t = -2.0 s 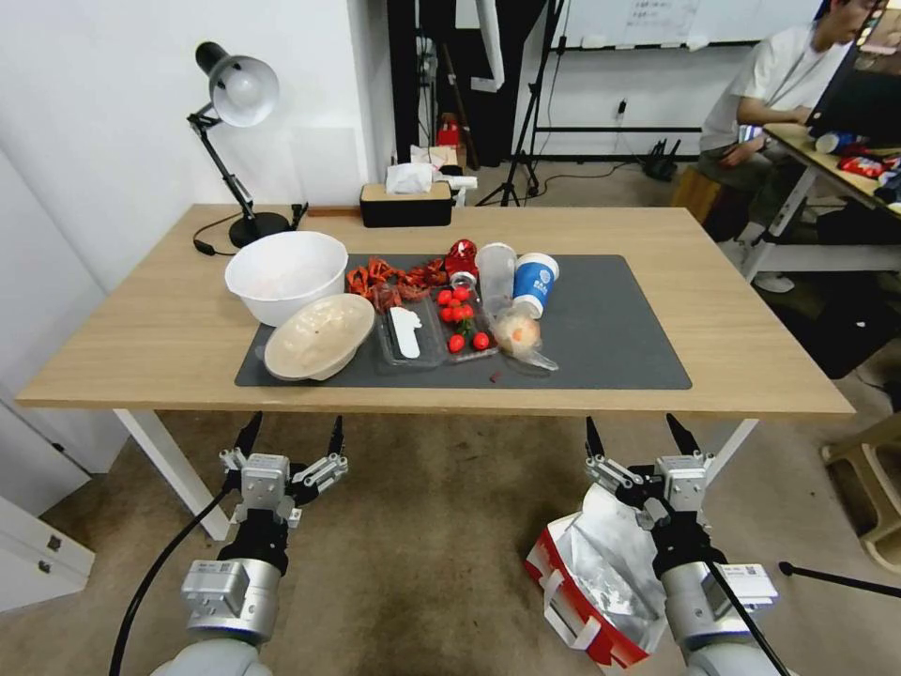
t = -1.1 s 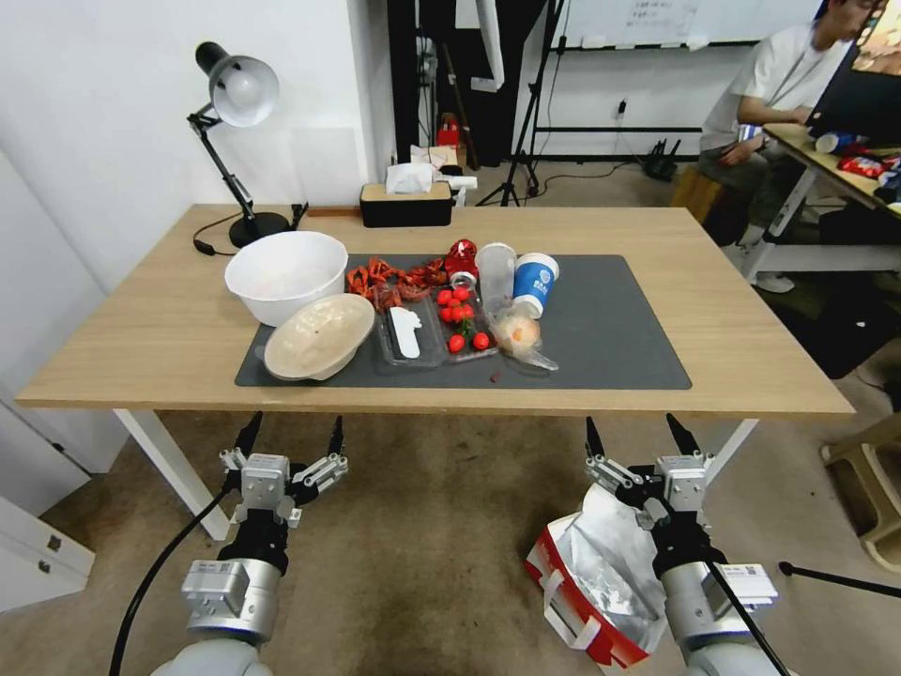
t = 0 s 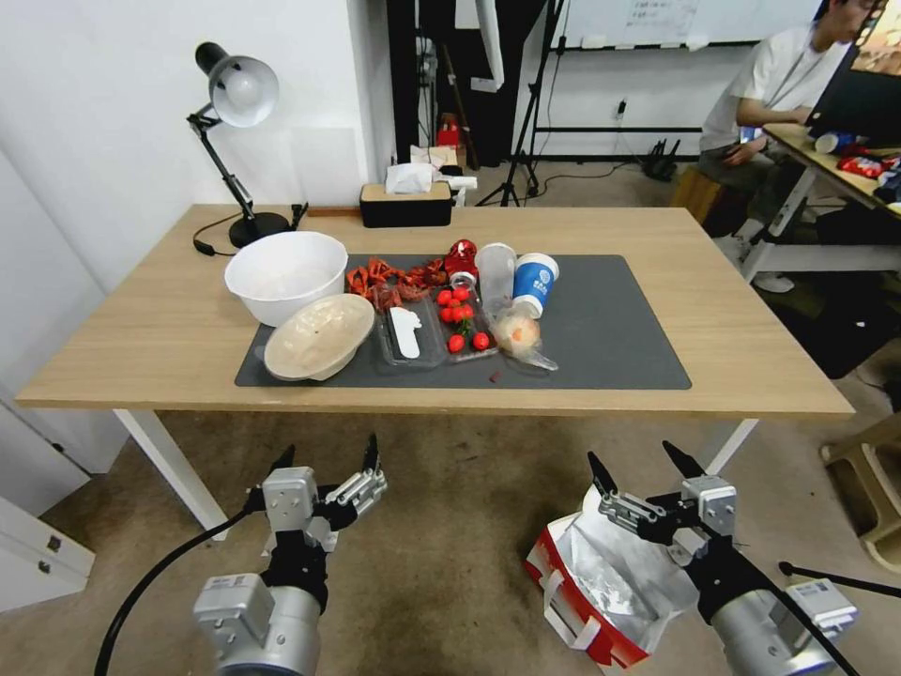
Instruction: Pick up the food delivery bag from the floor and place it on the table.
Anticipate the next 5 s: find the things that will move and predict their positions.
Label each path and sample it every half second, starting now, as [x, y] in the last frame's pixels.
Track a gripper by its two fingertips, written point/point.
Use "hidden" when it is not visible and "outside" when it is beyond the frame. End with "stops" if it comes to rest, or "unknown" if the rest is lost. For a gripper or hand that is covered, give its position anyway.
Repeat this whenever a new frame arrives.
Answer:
red and white delivery bag: [605, 577] [605, 577] [607, 575] [610, 572] [613, 568] [616, 566] [620, 563] [624, 560] [628, 557] [633, 553] [637, 550]
robot's left gripper: [297, 446]/[375, 436] [296, 448]/[371, 433] [303, 450]/[378, 436] [300, 454]/[376, 440] [290, 451]/[368, 439] [278, 448]/[357, 442] [272, 452]/[350, 450] [276, 454]/[352, 452] stops
robot's right gripper: [664, 444]/[592, 455] [663, 448]/[591, 460] [661, 449]/[588, 461] [654, 452]/[584, 464] [649, 454]/[582, 466] [649, 459]/[582, 474] stops

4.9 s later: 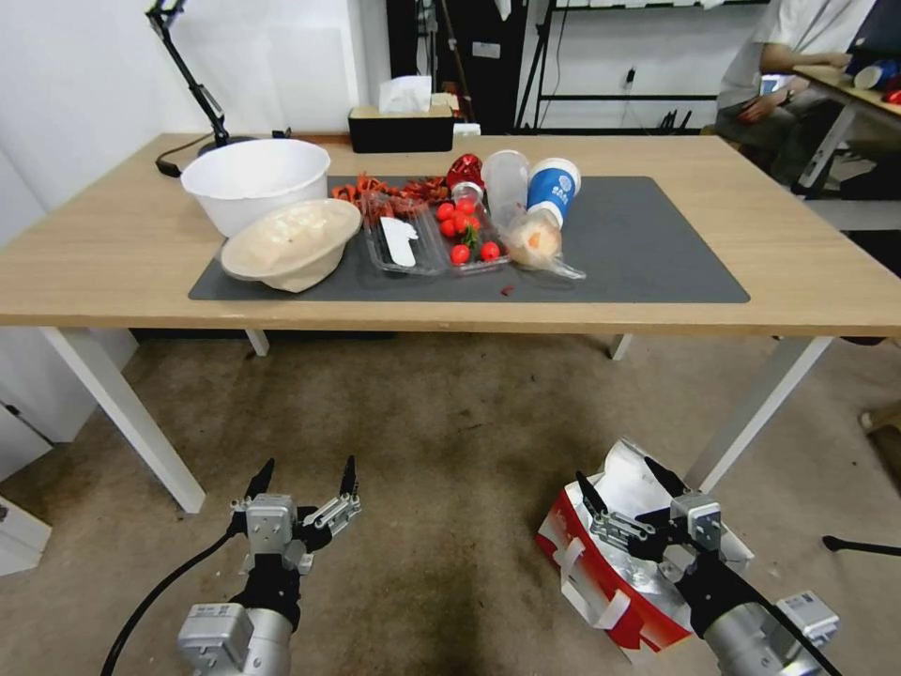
red and white delivery bag: [636, 551] [642, 548] [646, 544] [650, 541] [655, 537] [660, 532] [664, 527] [669, 522] [673, 519] stops

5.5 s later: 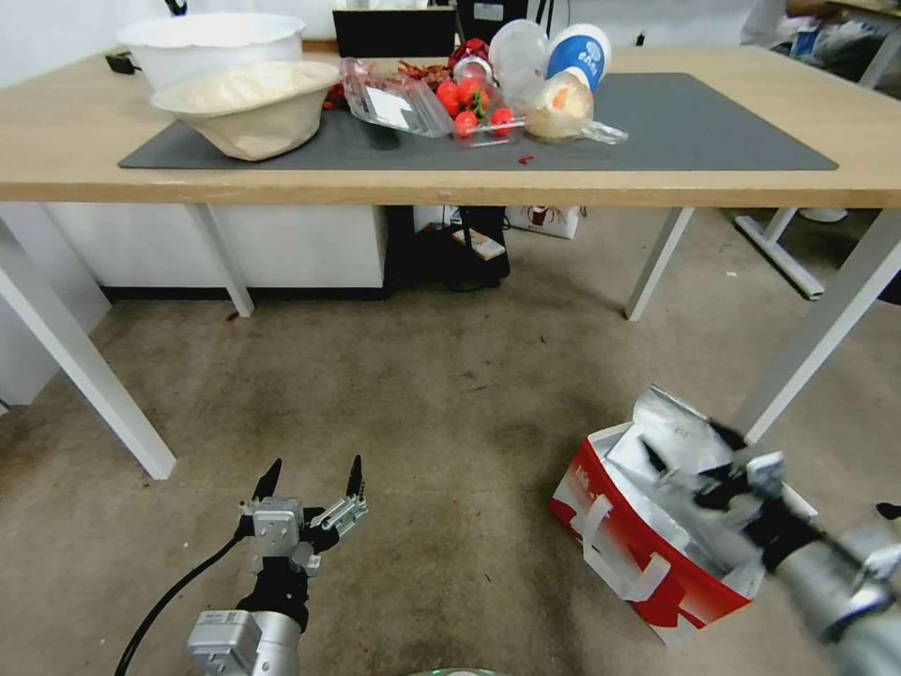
red and white delivery bag: [676, 517] [676, 517] [676, 517] [676, 517] [676, 517] [672, 517] [661, 518] [654, 528] [647, 545] [643, 553] [646, 560]
robot's left gripper: [284, 460]/[360, 456] [283, 459]/[359, 455] [280, 465]/[356, 458] [280, 468]/[356, 460] [283, 467]/[359, 460] [281, 467]/[357, 460] [280, 463]/[355, 455] [280, 460]/[356, 452] [279, 451]/[355, 443] stops
robot's right gripper: [703, 424]/[637, 441] [768, 392]/[714, 419] [742, 409]/[699, 441] [728, 420]/[687, 451] [719, 433]/[685, 458] [703, 449]/[692, 457] [697, 447]/[697, 447] [644, 425]/[644, 425] [624, 415]/[624, 415] [620, 429]/[620, 429] [623, 433]/[623, 434]

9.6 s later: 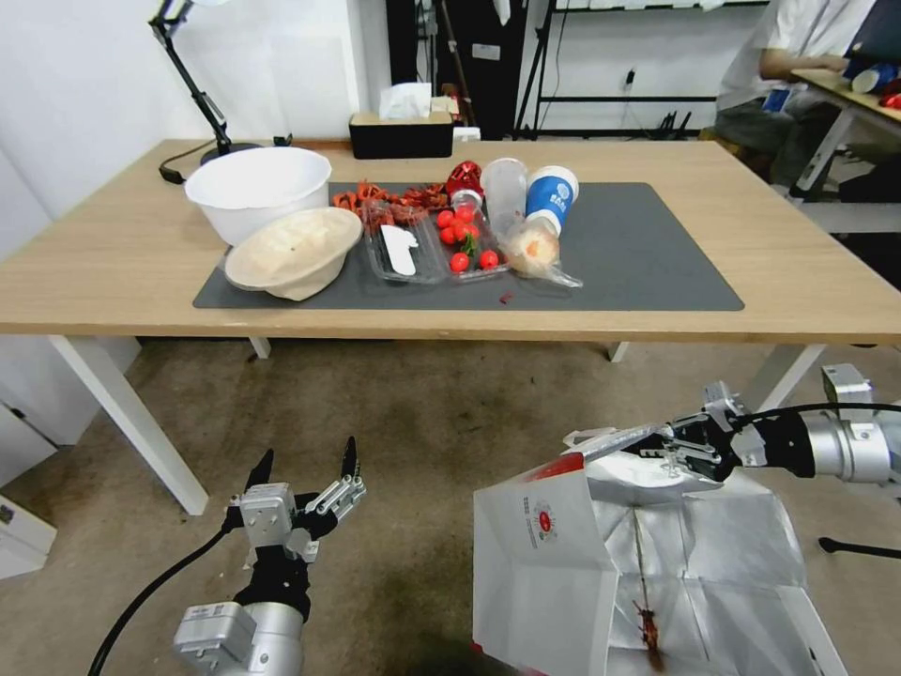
red and white delivery bag: [643, 573] [643, 573] [643, 573] [643, 573] [643, 573] [643, 573] [643, 573] [643, 573] [642, 573] [630, 563] [617, 515]
robot's left gripper: [275, 451]/[353, 438] [275, 451]/[353, 439] [275, 452]/[353, 440] [277, 452]/[355, 441] [278, 454]/[357, 443] [279, 456]/[357, 446] [279, 455]/[358, 445] [279, 455]/[358, 445] [288, 460]/[367, 453] stops
robot's right gripper: [616, 446]/[616, 446] [616, 446]/[616, 447] [616, 447]/[616, 447] [617, 447]/[617, 447] [616, 447]/[616, 447] [615, 447]/[615, 447] [615, 447]/[615, 447] [616, 446]/[616, 446] [616, 447]/[616, 447] [611, 445]/[611, 445] [618, 376]/[618, 376]

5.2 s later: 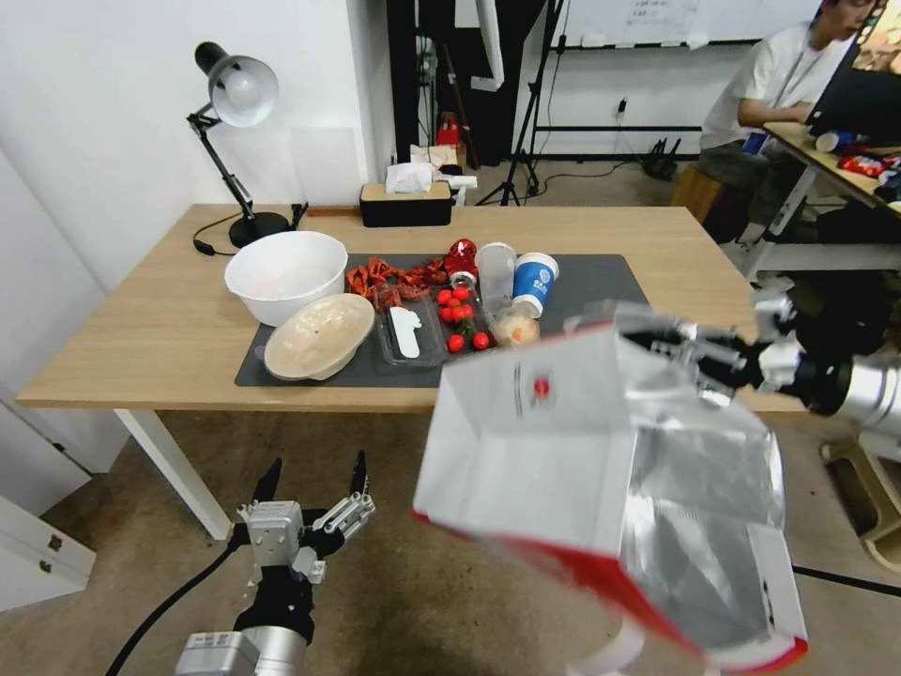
red and white delivery bag: [612, 486] [634, 367] [655, 249] [677, 243] [686, 248] [699, 252] [695, 255] [686, 255] [680, 259] [673, 268] [672, 268]
robot's right gripper: [626, 335]/[626, 335] [679, 196]/[679, 195] [754, 129]/[754, 129] [785, 175]/[784, 174] [791, 200]/[791, 200] [807, 218]/[806, 218] [797, 229]/[797, 229] [778, 235]/[778, 235] [775, 229]/[765, 214] [786, 234]/[758, 191] [794, 233]/[757, 186]

